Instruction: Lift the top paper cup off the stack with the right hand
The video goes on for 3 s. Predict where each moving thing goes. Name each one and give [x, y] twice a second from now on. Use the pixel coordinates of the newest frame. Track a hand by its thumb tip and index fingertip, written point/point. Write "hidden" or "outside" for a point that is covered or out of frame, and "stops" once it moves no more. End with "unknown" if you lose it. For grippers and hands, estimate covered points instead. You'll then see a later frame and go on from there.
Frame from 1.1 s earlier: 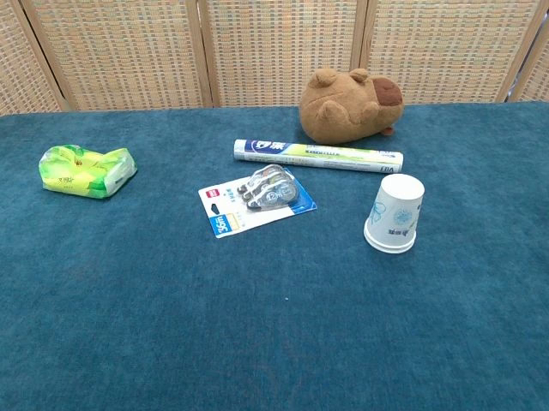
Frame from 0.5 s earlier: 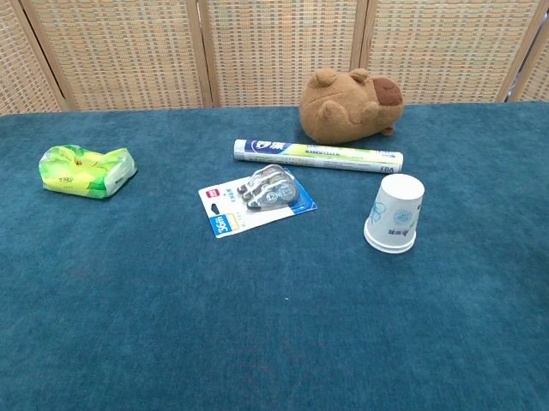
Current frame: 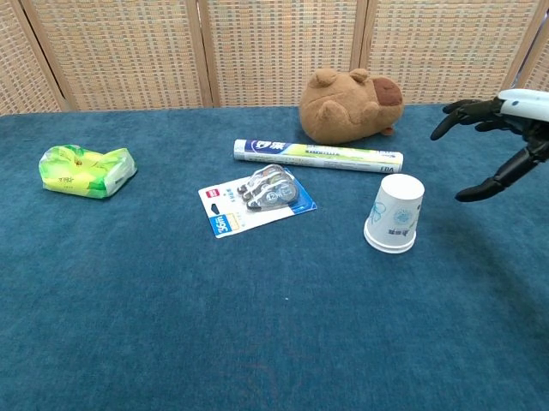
white paper cup with blue print: [395, 212] [395, 212] [395, 212] [394, 210] [393, 189] [409, 143] [464, 170]
right robot hand: [457, 197]/[432, 138] [412, 205]/[393, 155] [410, 206]/[394, 168] [404, 205]/[392, 173] [404, 184]/[392, 152] [423, 136]/[410, 102] [479, 167]/[461, 134]

